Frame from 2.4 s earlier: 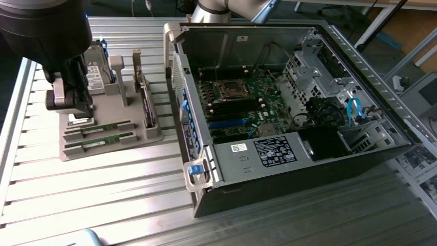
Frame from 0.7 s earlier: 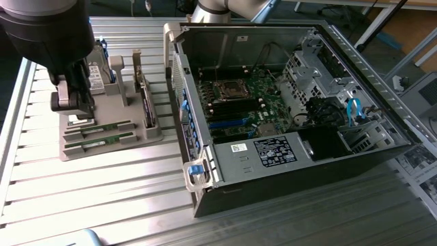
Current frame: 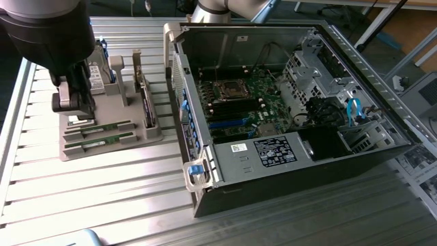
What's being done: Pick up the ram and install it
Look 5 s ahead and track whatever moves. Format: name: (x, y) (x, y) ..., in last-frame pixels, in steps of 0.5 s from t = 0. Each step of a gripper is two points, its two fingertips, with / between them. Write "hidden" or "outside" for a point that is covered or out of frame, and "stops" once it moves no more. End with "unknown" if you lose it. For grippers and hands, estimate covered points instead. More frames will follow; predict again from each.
gripper: (86, 105)/(86, 116) (87, 106)/(86, 116) (87, 107)/(87, 117) (87, 108)/(87, 118) (87, 109)/(87, 119) (88, 110)/(87, 120) (88, 110)/(88, 121) (88, 111)/(88, 121) stops

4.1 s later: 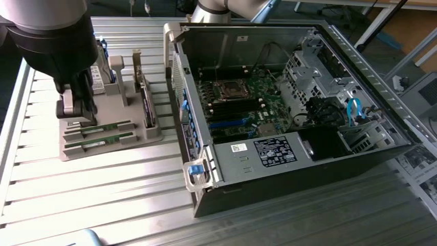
gripper: (88, 113)/(88, 123) (89, 114)/(88, 124) (89, 115)/(89, 125) (89, 116)/(89, 126) (89, 117)/(89, 127) (90, 118)/(89, 128) (90, 119)/(90, 129) (90, 120)/(90, 129) stops

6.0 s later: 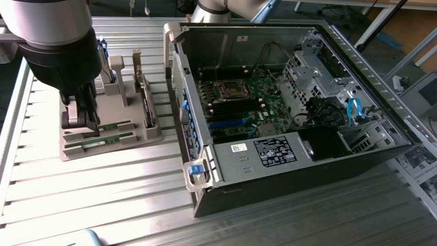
gripper: (91, 124)/(91, 134) (91, 125)/(91, 134) (92, 126)/(91, 135) (92, 127)/(91, 136) (92, 127)/(92, 137) (92, 129)/(92, 138) (93, 130)/(92, 139) (93, 131)/(92, 140) (94, 133)/(93, 142) (95, 134)/(95, 144) (98, 135)/(97, 145)

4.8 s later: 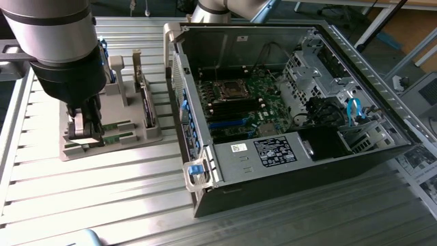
gripper: (96, 135)/(96, 145) (100, 136)/(100, 145) (103, 136)/(103, 145) (103, 133)/(103, 143) (103, 131)/(103, 140) (104, 129)/(104, 139) (104, 128)/(104, 138) (105, 131)/(105, 140) stops

